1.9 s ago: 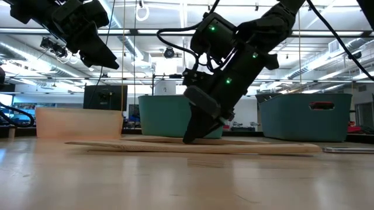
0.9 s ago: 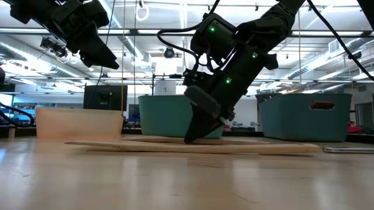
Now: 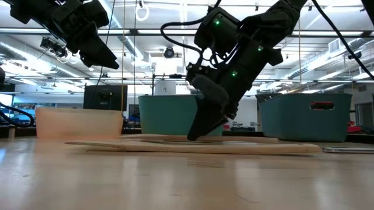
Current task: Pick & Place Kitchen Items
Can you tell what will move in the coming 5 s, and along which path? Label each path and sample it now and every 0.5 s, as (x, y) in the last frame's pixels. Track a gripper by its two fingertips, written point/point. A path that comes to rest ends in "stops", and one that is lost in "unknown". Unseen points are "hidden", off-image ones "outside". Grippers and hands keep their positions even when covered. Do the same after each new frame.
wooden spoon: (199, 138) (196, 135) (198, 113) (208, 83) (224, 66) (240, 61) (258, 60) (271, 62) (281, 66) (291, 71) (297, 82)
robot's right gripper: (190, 138)/(193, 139) (187, 135)/(191, 136) (189, 113)/(192, 114) (199, 84)/(202, 85) (214, 65)/(217, 67) (228, 63)/(232, 64) (248, 60)/(253, 61) (261, 66)/(266, 65) (271, 68)/(276, 67) (279, 71)/(284, 71) (289, 83)/(294, 83)

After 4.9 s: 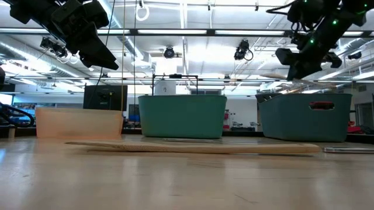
wooden spoon: (298, 81) (293, 86) (299, 94) (305, 101) (308, 108) (307, 111) (305, 115) stops
robot's right gripper: (288, 80)/(294, 80) (285, 85)/(290, 85) (288, 97)/(293, 97) (287, 98)/(294, 99) (286, 95)/(292, 96) (279, 95)/(284, 96) (259, 83)/(262, 86) (253, 60)/(253, 66) (263, 34)/(260, 42) outside outside

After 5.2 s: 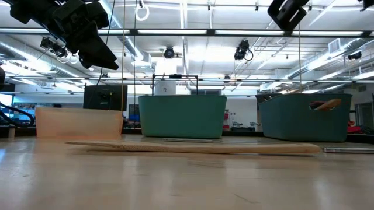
robot's right gripper: outside outside (259, 30)/(254, 48) (259, 106)/(256, 111) (255, 137)/(252, 137) (244, 144)/(242, 143) (233, 138)/(232, 139) (227, 154)/(227, 153) (240, 163)/(239, 160) (244, 175)/(243, 170) (244, 175)/(244, 170)

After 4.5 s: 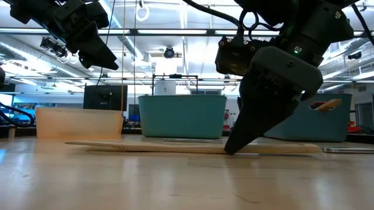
slotted wooden spatula: (193, 148) (194, 148) (195, 148) (196, 148) (196, 148) (199, 148) (204, 149) (211, 134) (218, 115) (224, 96) (235, 68)
robot's right gripper: (244, 175)/(243, 170) (244, 175)/(244, 170) (247, 176)/(247, 171) (252, 177)/(252, 172) (251, 176)/(251, 171) (251, 176)/(251, 171) (251, 173)/(251, 170) (256, 158)/(255, 156) (251, 140)/(250, 139) (249, 98)/(250, 99) (252, 65)/(254, 67)

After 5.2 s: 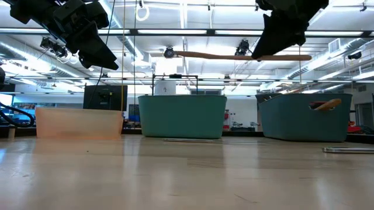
slotted wooden spatula: (240, 57) (248, 62) (260, 63) (275, 68) (288, 80) (295, 93) (298, 102) (298, 102) (296, 104) stops
robot's right gripper: (253, 59)/(256, 61) (257, 60)/(261, 61) (267, 67)/(271, 66) (281, 70)/(286, 70) (292, 81)/(297, 82) (292, 93)/(298, 94) (292, 101)/(298, 103) (293, 102)/(299, 103) (293, 102)/(300, 103) (291, 99)/(300, 101) (289, 100)/(302, 103)

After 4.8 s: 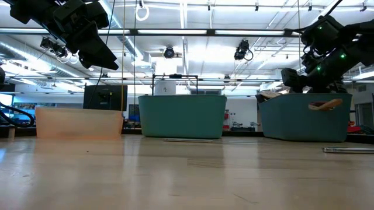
slotted wooden spatula: (296, 105) (295, 108) (294, 110) stops
robot's left gripper: (117, 69)/(116, 61) (117, 69)/(116, 61) (117, 69)/(116, 61) (124, 62)/(122, 55) (141, 73)/(139, 68) (158, 80)/(154, 78) (174, 92)/(170, 91) (187, 109)/(185, 109) (190, 119)/(188, 120) stops
robot's right gripper: (288, 98)/(300, 101) (286, 103)/(298, 105) (269, 104)/(278, 107) (267, 94)/(274, 98) (261, 84)/(266, 88) (257, 67)/(260, 74) (253, 51)/(255, 59) (253, 46)/(254, 54) stops

